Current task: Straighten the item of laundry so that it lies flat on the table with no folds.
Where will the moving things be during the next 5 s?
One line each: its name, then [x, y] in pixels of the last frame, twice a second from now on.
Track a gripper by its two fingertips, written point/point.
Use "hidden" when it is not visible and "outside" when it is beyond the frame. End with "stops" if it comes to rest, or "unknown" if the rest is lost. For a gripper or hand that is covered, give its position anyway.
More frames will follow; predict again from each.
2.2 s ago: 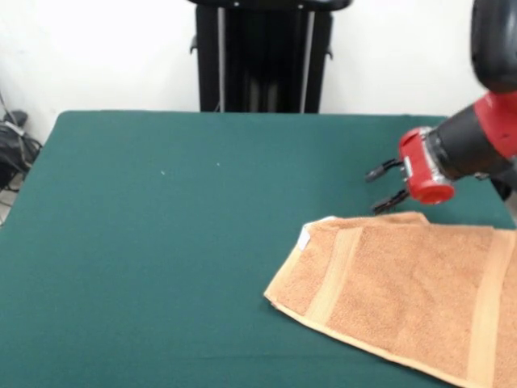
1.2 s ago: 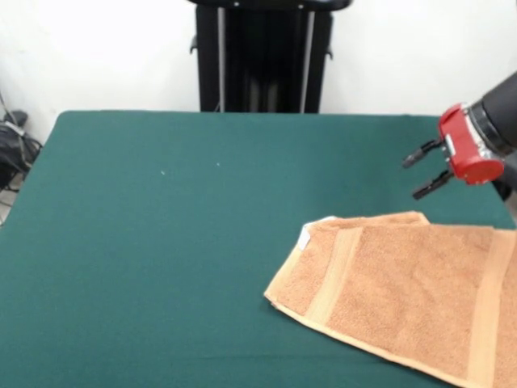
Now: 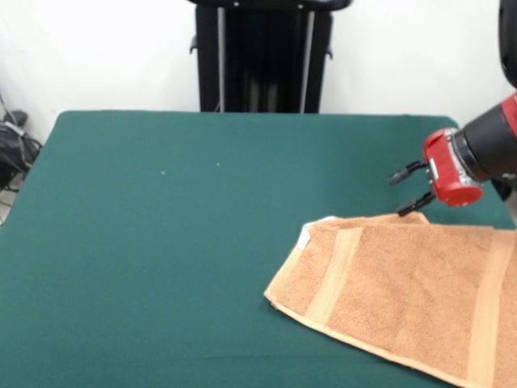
gripper: [395, 209]/[389, 186] [400, 212]/[394, 188] [406, 225]/[399, 201] [405, 228]/[398, 204] [399, 218]/[398, 217] [395, 217]/[395, 217] [395, 218]/[394, 217] [398, 230]/[391, 205] [398, 230]/[391, 206] [403, 229]/[398, 205] [427, 210]/[422, 186]

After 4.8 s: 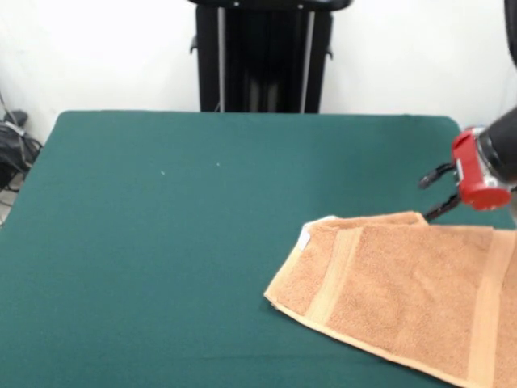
gripper: [423, 213]/[418, 189] [444, 199]/[438, 176] [456, 215]/[449, 192] [462, 241]/[454, 218] [466, 240]/[458, 218] [461, 220]/[454, 199] [443, 210]/[438, 188] [425, 227]/[421, 205] [412, 232]/[409, 210] [414, 230]/[412, 209] [429, 221]/[425, 200]

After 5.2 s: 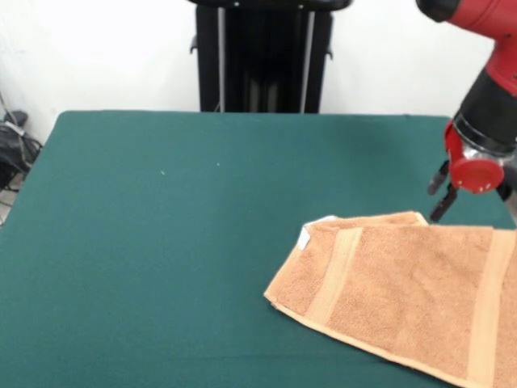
gripper: [431, 216]/[427, 196] [415, 207]/[413, 187] [405, 202]/[404, 182] [400, 204]/[399, 184] [393, 212]/[393, 192] [387, 216]/[387, 195] [386, 216]/[386, 195] [387, 222]/[386, 202] [388, 230]/[388, 209] [388, 226]/[388, 221] [389, 224]/[389, 224]

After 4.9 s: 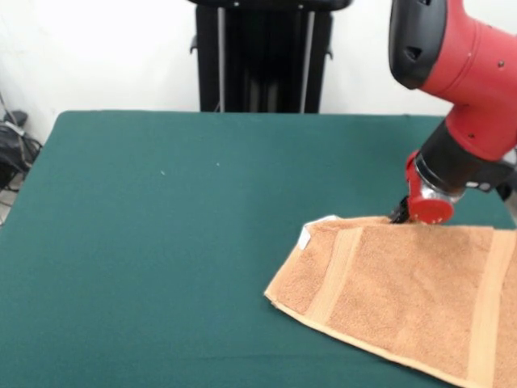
orange towel: [418, 292] [413, 291] [377, 284] [307, 261] [255, 244] [239, 240] stops
gripper: [388, 224]/[388, 224] [388, 225]/[388, 225] [335, 200]/[335, 200] [209, 172]/[209, 172] [153, 170]/[153, 170] [135, 190]/[135, 190] [134, 190]/[134, 190] [133, 192]/[134, 187] [131, 194]/[133, 173] stops

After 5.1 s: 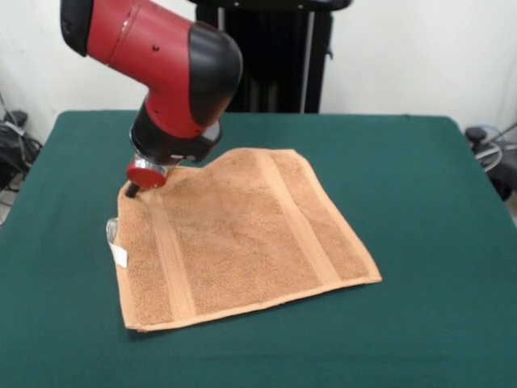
gripper: [130, 193]/[134, 173] [124, 198]/[130, 178] [120, 198]/[126, 177] [123, 181]/[129, 159] [100, 144]/[105, 121] [104, 145]/[109, 122] [114, 149]/[117, 126] [125, 158]/[128, 134] [140, 165]/[141, 141] [145, 168]/[146, 144] [138, 174]/[139, 150]

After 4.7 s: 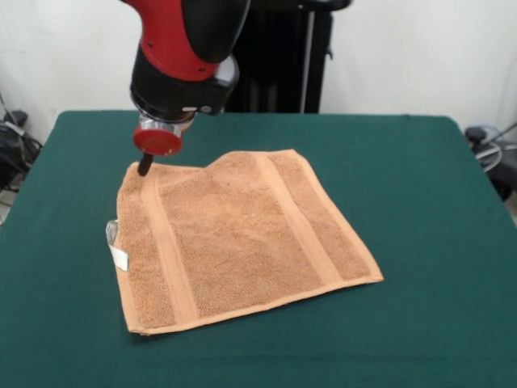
gripper: [144, 170]/[145, 146] [137, 175]/[139, 151] [146, 177]/[147, 154] [158, 184]/[157, 161] [152, 196]/[151, 173] [149, 200]/[148, 177] [152, 203]/[151, 180] [136, 211]/[136, 190] [131, 208]/[132, 187] [125, 173]/[126, 151] [111, 165]/[114, 144]

